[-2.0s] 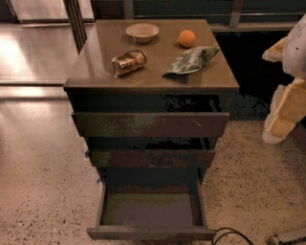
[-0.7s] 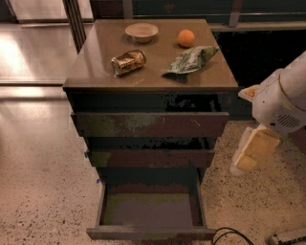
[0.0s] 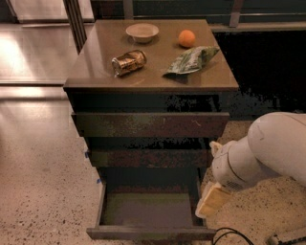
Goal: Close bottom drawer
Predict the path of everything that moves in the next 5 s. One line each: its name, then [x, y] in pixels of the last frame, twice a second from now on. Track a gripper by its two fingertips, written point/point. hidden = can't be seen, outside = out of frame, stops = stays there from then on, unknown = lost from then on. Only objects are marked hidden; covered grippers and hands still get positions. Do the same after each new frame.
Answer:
robot gripper: [199, 215]/[211, 144] [196, 212]/[209, 143] [192, 212]/[206, 145] [181, 219]/[194, 160] [176, 224]/[189, 168] [172, 226]/[184, 177] [167, 223]/[177, 189] [164, 219]/[168, 207] [162, 220]/[164, 215] stops

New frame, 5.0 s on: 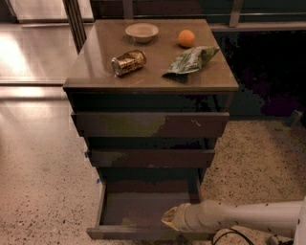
dark gray drawer: [151, 207] [151, 207] [151, 207] [151, 207] [151, 207] [151, 207] [151, 204] [151, 197] [151, 196] [151, 189] [152, 186]
robot gripper: [162, 220]/[164, 216] [162, 226]/[164, 222] [160, 234]/[162, 231] [159, 242]/[161, 238] [160, 243]/[161, 240] [160, 243]/[162, 239] [162, 238]/[164, 234] [165, 228]/[167, 224] [163, 227]/[164, 223] [161, 219]/[163, 215] [161, 216]/[163, 213]

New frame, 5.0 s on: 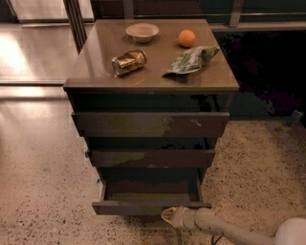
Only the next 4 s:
dark gray drawer: [152, 186] [152, 183] [151, 179] [152, 174] [152, 168] [152, 167] [152, 165] stops
robot gripper: [161, 216]/[163, 213] [159, 214]/[160, 210] [156, 206]/[158, 201] [158, 204]/[159, 200] [159, 197]/[161, 193] [160, 190]/[162, 186] [161, 181]/[163, 177] [161, 178]/[163, 174] [162, 174]/[164, 170]

